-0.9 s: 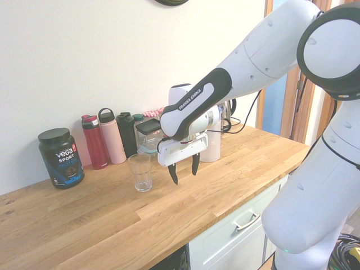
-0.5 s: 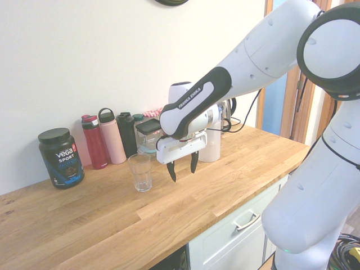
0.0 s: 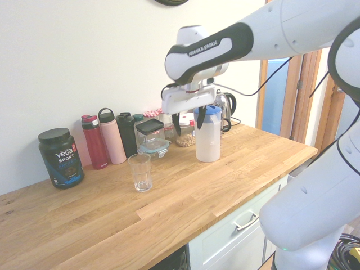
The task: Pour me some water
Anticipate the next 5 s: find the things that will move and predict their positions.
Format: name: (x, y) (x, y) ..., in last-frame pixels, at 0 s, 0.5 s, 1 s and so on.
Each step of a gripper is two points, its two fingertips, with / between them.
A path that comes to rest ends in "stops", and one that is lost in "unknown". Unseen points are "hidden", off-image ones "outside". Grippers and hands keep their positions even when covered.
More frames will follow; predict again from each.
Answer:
translucent pitcher with blue lid: (208, 134) (208, 134) (208, 134) (208, 134) (208, 134) (208, 134) (208, 129) (196, 123) (174, 121) (163, 130) (174, 138)
white gripper with black fingers: (179, 136)/(199, 129) (207, 121)/(226, 118) (208, 127)/(227, 122) (206, 132)/(224, 127) (208, 133)/(220, 129) (213, 132)/(219, 130) (217, 124)/(222, 122) (206, 113)/(212, 111) (186, 106)/(191, 103) (174, 111)/(178, 107) (179, 117)/(181, 113)

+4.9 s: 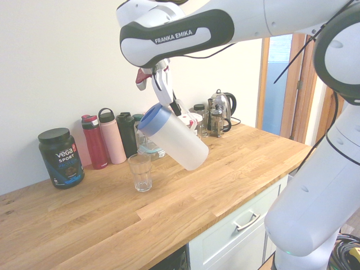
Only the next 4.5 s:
translucent pitcher with blue lid: (173, 137) (176, 146) (178, 153) (178, 153) (176, 151) (185, 141) (196, 132) (201, 135) stops
white gripper with black fingers: (179, 116)/(181, 112) (178, 126)/(180, 122) (177, 134)/(179, 131) (177, 134)/(179, 131) (176, 132)/(179, 129) (191, 124)/(194, 121) (206, 118)/(211, 115) (213, 126)/(218, 124) (213, 130)/(218, 127) (213, 131)/(218, 129)

